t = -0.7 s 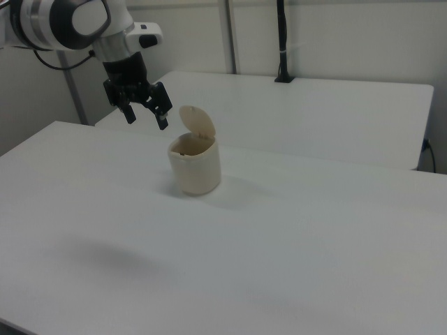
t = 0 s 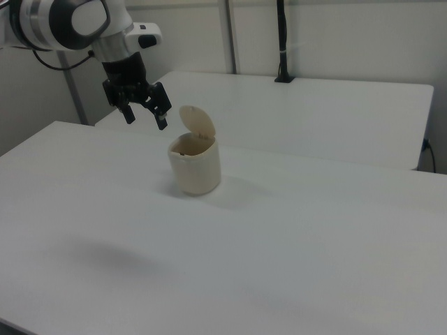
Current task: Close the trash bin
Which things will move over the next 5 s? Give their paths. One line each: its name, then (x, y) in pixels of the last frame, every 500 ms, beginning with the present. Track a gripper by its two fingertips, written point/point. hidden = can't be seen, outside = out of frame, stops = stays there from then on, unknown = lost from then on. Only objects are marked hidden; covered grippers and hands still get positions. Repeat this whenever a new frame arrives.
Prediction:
gripper: (164, 127)/(134, 122) (164, 127)/(134, 122) (162, 128)/(132, 122) (161, 130)/(135, 121) (168, 121)/(155, 104) (185, 98)/(181, 73) (193, 89)/(193, 85) (197, 94)/(197, 94) (199, 100)/(199, 100) (197, 104)/(197, 103) (197, 107)/(197, 107)

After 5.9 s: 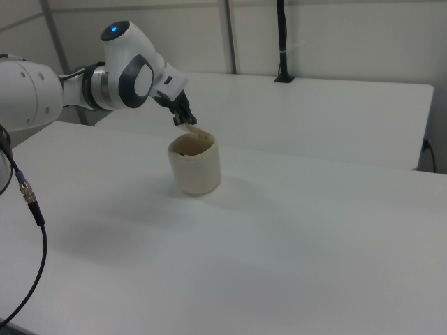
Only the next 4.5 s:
cream trash bin lid: (195, 131) (193, 138) (192, 143) stops
gripper: (195, 123)/(195, 122) (192, 135)/(192, 135) (186, 146)/(186, 146) (184, 147)/(184, 147) (183, 140)/(183, 139) (165, 122)/(165, 121) (141, 121)/(132, 111) (146, 128)/(119, 121) (159, 126)/(131, 119) unknown

